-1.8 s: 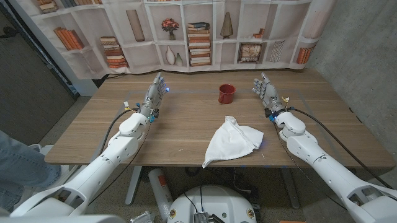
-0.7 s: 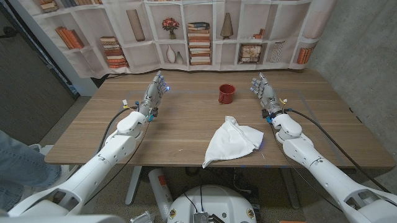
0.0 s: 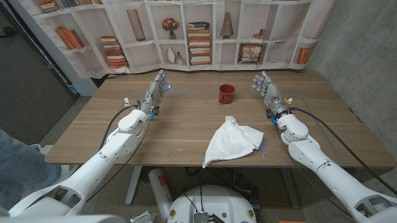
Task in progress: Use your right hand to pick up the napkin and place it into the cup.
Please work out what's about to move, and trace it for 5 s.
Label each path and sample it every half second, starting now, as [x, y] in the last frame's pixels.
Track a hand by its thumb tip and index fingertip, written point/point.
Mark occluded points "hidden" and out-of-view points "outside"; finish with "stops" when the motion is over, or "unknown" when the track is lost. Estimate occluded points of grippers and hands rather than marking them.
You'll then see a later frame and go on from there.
right robot hand: [263, 71]/[256, 76] [265, 72]/[257, 76] [266, 73]/[257, 76] [266, 74]/[257, 76] [265, 76]/[257, 77] [263, 78]/[256, 78] [262, 81]/[256, 79] [261, 82]/[256, 80] [260, 84]/[254, 81] [258, 86]/[252, 82] [256, 89]/[250, 84]

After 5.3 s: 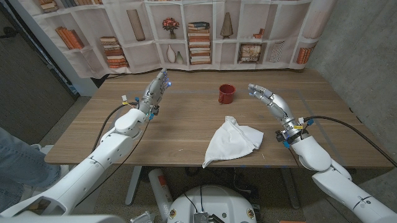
right robot hand: [255, 91]/[249, 85] [252, 95]/[247, 87] [249, 99]/[244, 89] [245, 101]/[242, 90] [242, 104]/[240, 91] [238, 109]/[237, 94] [235, 113]/[234, 96] [232, 116]/[232, 98] [229, 119]/[230, 100] [227, 123]/[228, 103] [225, 126]/[227, 107]

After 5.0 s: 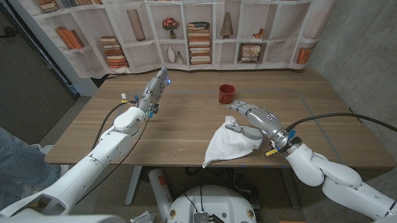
right robot hand: [225, 126]/[227, 107] [225, 129]/[227, 109] [225, 132]/[226, 110] [225, 134]/[225, 112] [226, 136]/[225, 113] [227, 139]/[225, 115] [227, 140]/[226, 117] [229, 142]/[227, 119] [230, 143]/[229, 121] [232, 146]/[231, 124] [233, 147]/[232, 126]

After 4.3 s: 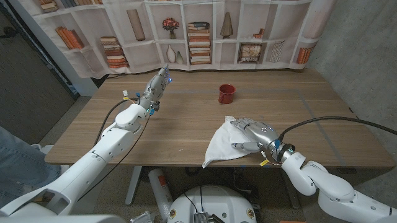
white cloth napkin: [232, 141] [232, 141] [232, 141] [232, 141] [232, 141] [234, 141] [235, 142] [237, 142] [237, 140] [238, 137] [238, 132]
right robot hand: [231, 145]/[230, 123] [232, 146]/[231, 125] [233, 148]/[233, 127] [234, 149]/[233, 129] [236, 147]/[234, 129] [238, 145]/[236, 131] [240, 142]/[239, 133] [242, 140]/[241, 133] [243, 136]/[241, 129] [244, 131]/[242, 125] [245, 126]/[242, 119]

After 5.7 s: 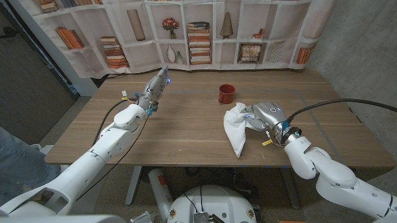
white cloth napkin: [238, 125] [236, 120] [236, 115] [235, 110] [234, 106] [234, 102] [232, 99] [230, 97] [228, 94] [226, 92] [223, 90]
left robot hand: [166, 66]/[167, 69] [166, 66]/[167, 69] [166, 66]/[167, 70] [165, 67]/[166, 71] [164, 67]/[165, 71] [163, 67]/[164, 71] [162, 67]/[164, 71] [161, 68]/[163, 72] [160, 68]/[162, 72] stops
right robot hand: [244, 118]/[241, 111] [244, 111]/[241, 106] [244, 107]/[239, 101] [243, 102]/[239, 96] [242, 98]/[238, 91] [241, 93]/[237, 87] [239, 90]/[235, 84] [237, 88]/[233, 81] [235, 85]/[230, 79] [232, 83]/[228, 77] [230, 81]/[225, 76]

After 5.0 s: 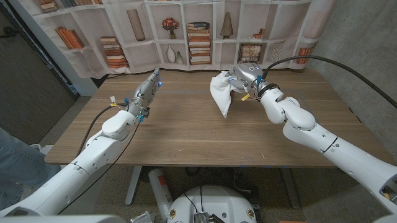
right robot hand: [230, 81]/[225, 76] [228, 79]/[225, 74] [229, 77]/[225, 72] [230, 76]/[226, 71] [229, 78]/[225, 73] [228, 81]/[224, 76] [227, 85]/[223, 80] [227, 87]/[223, 82] stops

